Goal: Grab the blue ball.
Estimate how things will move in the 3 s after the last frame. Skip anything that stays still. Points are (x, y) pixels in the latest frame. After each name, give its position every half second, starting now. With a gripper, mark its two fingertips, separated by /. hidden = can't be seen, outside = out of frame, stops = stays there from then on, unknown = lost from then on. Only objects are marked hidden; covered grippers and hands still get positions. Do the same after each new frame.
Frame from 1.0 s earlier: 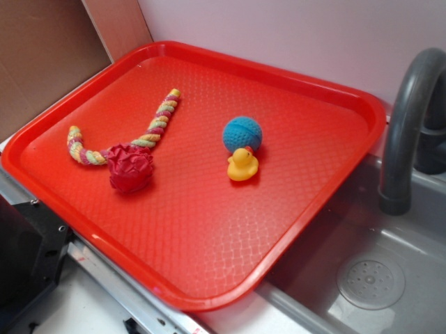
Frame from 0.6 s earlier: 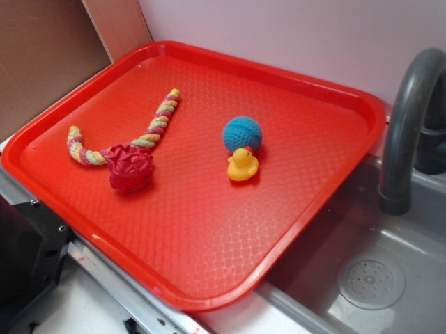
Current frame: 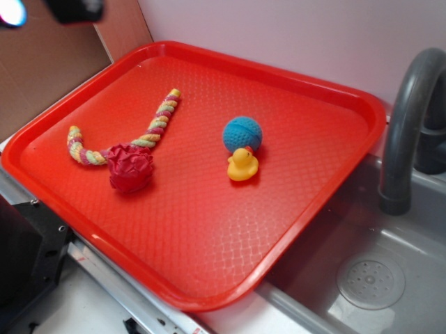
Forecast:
blue ball: (242, 136) (242, 136) (242, 136) (248, 139) (252, 142) (213, 108) (151, 52)
robot's right gripper: (29, 26)/(91, 22) (143, 64)/(209, 60) (199, 105)/(257, 108) (218, 140)/(272, 148) (234, 150)/(272, 155) (217, 137)/(245, 139) (160, 66)/(181, 69)

